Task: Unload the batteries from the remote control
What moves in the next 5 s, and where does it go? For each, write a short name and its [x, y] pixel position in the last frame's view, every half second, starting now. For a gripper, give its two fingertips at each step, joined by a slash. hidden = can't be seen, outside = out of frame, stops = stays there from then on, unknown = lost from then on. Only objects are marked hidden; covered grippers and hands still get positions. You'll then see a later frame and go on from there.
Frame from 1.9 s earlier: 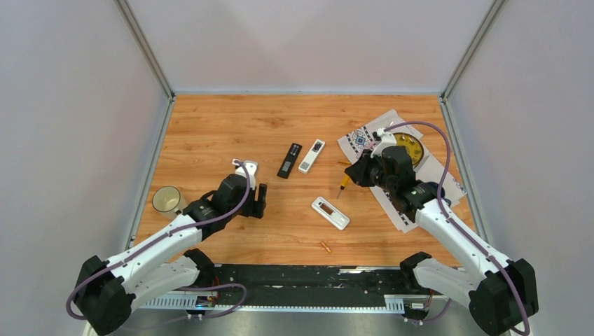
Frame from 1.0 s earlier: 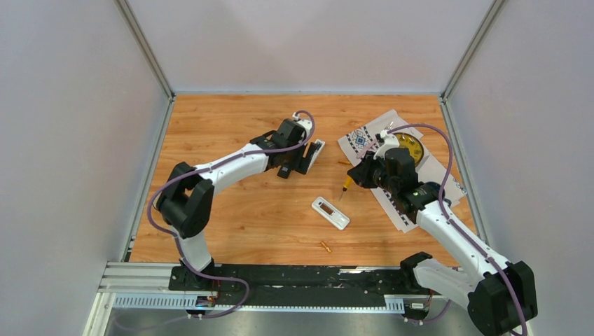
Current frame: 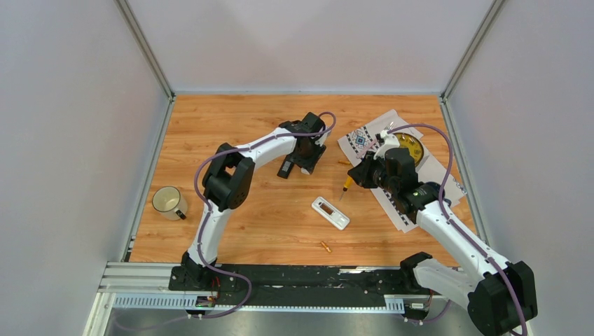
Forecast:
slim white remote control: [313, 157] [305, 164] [287, 187] [280, 195] [287, 200] [299, 203] [310, 204] stops
white remote with open battery compartment: [330, 213] [330, 213] [330, 213] [340, 207] [359, 201] [368, 200] stops
yellow-handled screwdriver: [346, 186] [344, 187] [323, 198] [331, 193] hidden hidden [350, 194] [347, 195] [344, 195] [333, 196] [325, 196]
robot's left gripper: [304, 168]/[312, 172] [295, 176]/[303, 180] [274, 200]/[282, 204] [265, 212]/[273, 215] [270, 215]/[278, 218] [294, 215]/[301, 220] [284, 213]/[295, 222] [279, 204]/[291, 211] [288, 194]/[296, 198] [294, 204]/[298, 206] [304, 212]/[306, 213]
robot's right gripper: [351, 172]/[353, 172] [348, 173]/[351, 173] [322, 185]/[325, 184] [326, 188]/[328, 187] [349, 179]/[352, 178] [359, 179]/[362, 178] [350, 182]/[353, 182] [347, 182]/[349, 182] [345, 183]/[347, 182] [336, 182]/[339, 182] [323, 184]/[325, 184]

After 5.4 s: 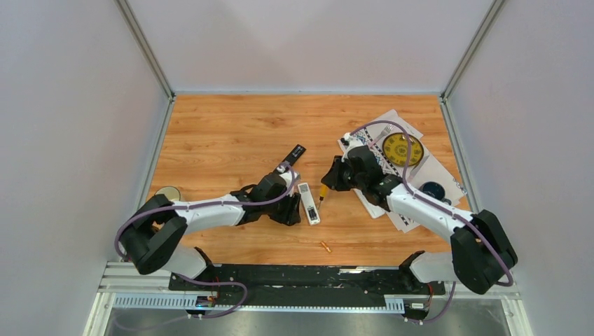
yellow-handled screwdriver: [322, 194] [315, 193] [309, 187] [297, 183] [291, 184] [290, 187] [291, 187] [291, 187] [301, 184] [313, 186] [317, 189]
robot's left gripper: [289, 215]/[300, 220] [303, 199]/[314, 207] [315, 205]/[315, 205] [299, 193]/[299, 193] [296, 197]/[296, 197] [295, 201]/[295, 201] [295, 201]/[295, 201] [292, 197]/[299, 206] [276, 190]/[289, 203] [275, 199]/[289, 207] [282, 210]/[295, 216]
robot's right gripper: [323, 180]/[326, 180] [317, 175]/[318, 175] [312, 180]/[315, 178] [303, 176]/[311, 163] [294, 177]/[295, 170] [289, 178]/[290, 174] [288, 182]/[290, 178] [288, 178]/[289, 176] [298, 176]/[299, 175] [318, 173]/[320, 173] [319, 175]/[321, 175]

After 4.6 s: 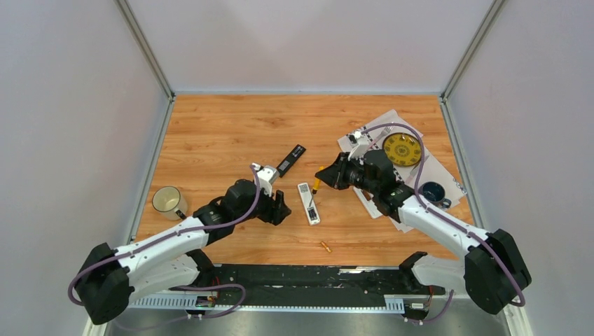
yellow-handled screwdriver: [316, 187] [317, 189] [330, 185] [343, 189] [343, 190] stops
robot's left gripper: [277, 203]/[290, 210] [285, 209]/[297, 215] [303, 180]/[315, 191] [306, 183]/[311, 188] [295, 203]/[296, 204] [315, 180]/[315, 180] [314, 188]/[314, 188] [303, 197]/[303, 197] [291, 197]/[301, 204] [296, 199]/[313, 210] [297, 213]/[307, 220]
robot's right gripper: [317, 174]/[319, 174] [320, 175]/[321, 175] [336, 170]/[338, 170] [348, 175]/[350, 175] [346, 178]/[348, 178] stops

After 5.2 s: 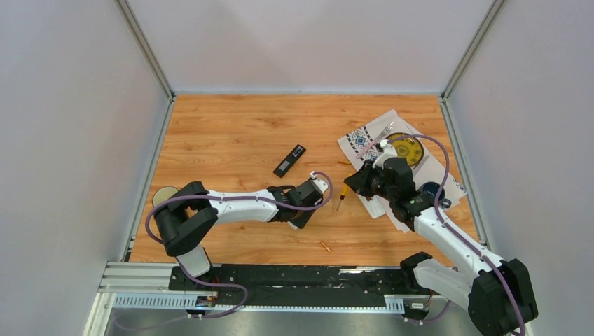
slim white remote control: [304, 213] [313, 219] [318, 221] stops
robot's left gripper: [297, 215]/[304, 220] [307, 225]/[312, 232] stops
robot's right gripper: [346, 180]/[349, 181] [347, 181]/[349, 181] [343, 180]/[345, 180] [343, 181]/[345, 181] [344, 181]/[346, 181] [341, 184]/[343, 184] [340, 183]/[342, 184] [333, 180]/[334, 180] [327, 187]/[329, 187] [337, 176]/[339, 177] [339, 182]/[341, 183]

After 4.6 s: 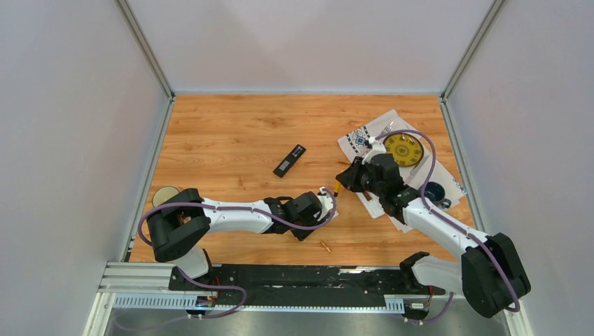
robot's right gripper: [338, 177]/[340, 177] [339, 183]/[341, 183] [333, 186]/[335, 186] [331, 186]/[333, 186] [328, 187]/[330, 187] [322, 189]/[324, 190] [327, 179]/[329, 180] [331, 179]/[333, 179] [334, 177]/[336, 177] stops

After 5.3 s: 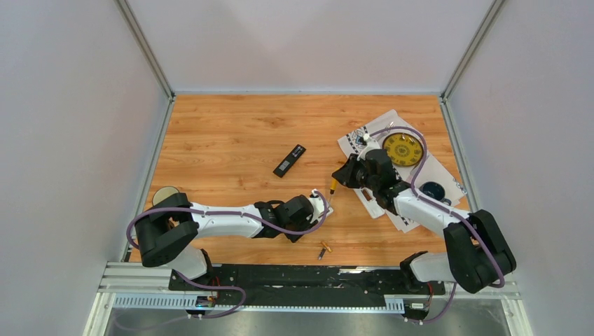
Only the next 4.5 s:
slim white remote control: [315, 220] [315, 220] [315, 220] [315, 220] [315, 220] [315, 220] [315, 220] [315, 219] [318, 211] [306, 175]
yellow-handled screwdriver: [333, 187] [331, 187] [332, 188] [332, 188] [331, 188] [326, 187] [318, 187] [321, 186] [335, 179] [343, 178]
robot's left gripper: [297, 226]/[302, 233] [297, 226]/[302, 233] [297, 226]/[302, 233] [297, 226]/[302, 233] [297, 226]/[302, 233] [297, 226]/[302, 233] [297, 226]/[302, 233] [297, 226]/[302, 233] [304, 220]/[310, 227] [293, 186]/[300, 190]
robot's right gripper: [334, 175]/[336, 175] [332, 175]/[335, 175] [333, 175]/[335, 175] [334, 176]/[336, 176] [331, 176]/[333, 176] [327, 173]/[329, 173] [316, 179]/[318, 179] [317, 181]/[318, 181] [337, 166]/[339, 167] [345, 165]/[347, 165]

